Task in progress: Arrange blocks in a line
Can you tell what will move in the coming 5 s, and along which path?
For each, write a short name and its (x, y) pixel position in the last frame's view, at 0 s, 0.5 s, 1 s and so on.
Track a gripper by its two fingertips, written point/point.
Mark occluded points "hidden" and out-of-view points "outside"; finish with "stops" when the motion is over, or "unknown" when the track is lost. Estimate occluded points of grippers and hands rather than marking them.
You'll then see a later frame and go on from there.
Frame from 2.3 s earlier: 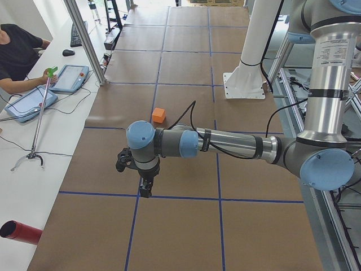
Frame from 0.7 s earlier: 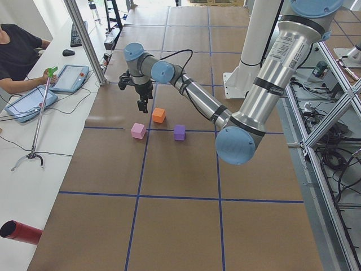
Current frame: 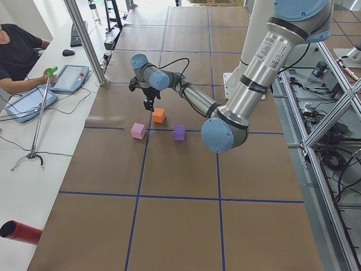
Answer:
robot's left gripper: (153, 111)/(159, 100) (153, 115)/(159, 104) (156, 117)/(161, 106) (157, 118)/(162, 107) (156, 119)/(161, 108) (156, 120)/(161, 109) (156, 120)/(160, 111) (154, 116)/(157, 110) (152, 108)/(155, 101) (156, 113)/(159, 106) (158, 121)/(159, 114)

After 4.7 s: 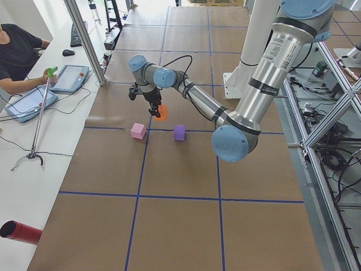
orange cube: (161, 113) (156, 120) (154, 126) (154, 128) (155, 129) (156, 130) (157, 131) (158, 132) stops
robot's left gripper: (159, 117)/(161, 110) (155, 125)/(156, 117) (152, 130)/(153, 123) (153, 132)/(154, 124) (153, 135)/(155, 127) (155, 136)/(156, 128) (156, 136)/(157, 128) (158, 136)/(159, 129) (156, 138)/(159, 126) (155, 135)/(158, 122) (147, 130)/(151, 118)

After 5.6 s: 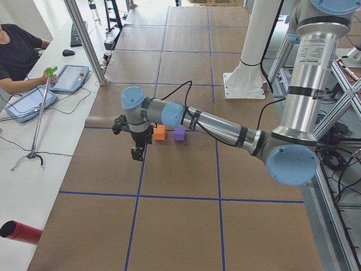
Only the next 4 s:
robot's left gripper: (141, 159)/(149, 144) (156, 211)/(165, 191) (167, 223)/(174, 201) (164, 215)/(168, 192) (164, 210)/(168, 189) stops

